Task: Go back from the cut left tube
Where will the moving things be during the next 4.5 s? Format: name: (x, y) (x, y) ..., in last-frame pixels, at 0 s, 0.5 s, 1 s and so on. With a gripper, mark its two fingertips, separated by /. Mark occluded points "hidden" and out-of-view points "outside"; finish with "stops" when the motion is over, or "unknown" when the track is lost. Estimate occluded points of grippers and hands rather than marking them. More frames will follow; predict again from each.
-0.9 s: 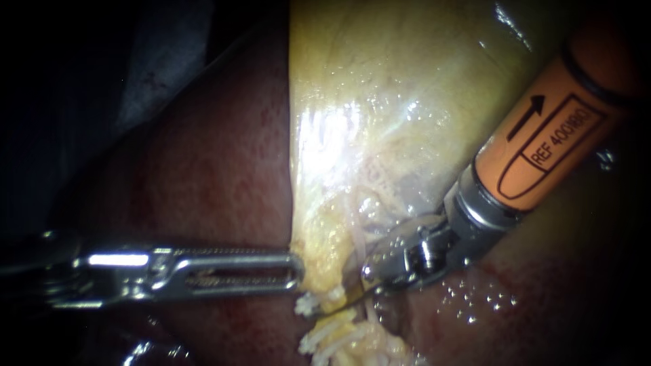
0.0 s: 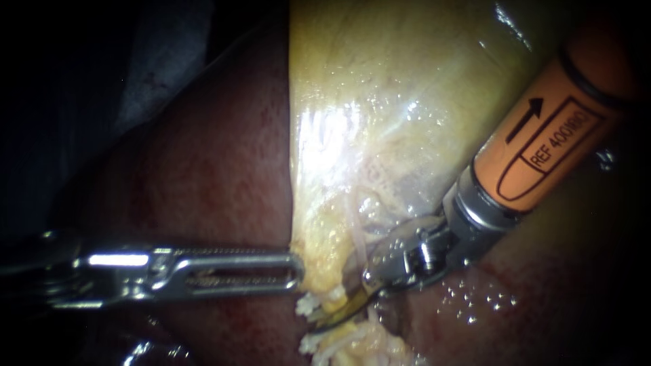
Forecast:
yellow gallbladder with clipped duct: (407, 124) (406, 123) (405, 123) (404, 122) (406, 121) (407, 121) (411, 118) (419, 105) (424, 96) (425, 100)
left gripper: (303, 272)/(298, 261) (301, 270)/(296, 259) (299, 267)/(294, 256) (297, 264)/(292, 253) (299, 263)/(294, 252) (301, 261)/(296, 251) (306, 255)/(301, 246) (318, 230)/(312, 223) (319, 204)/(313, 197) (328, 213)/(321, 206)
right gripper: (307, 332)/(327, 301) (330, 329)/(337, 293) (353, 326)/(348, 285) (376, 322)/(358, 278) (416, 287)/(395, 235) (456, 251)/(433, 193) (489, 223)/(463, 160) (493, 224)/(466, 161) stops

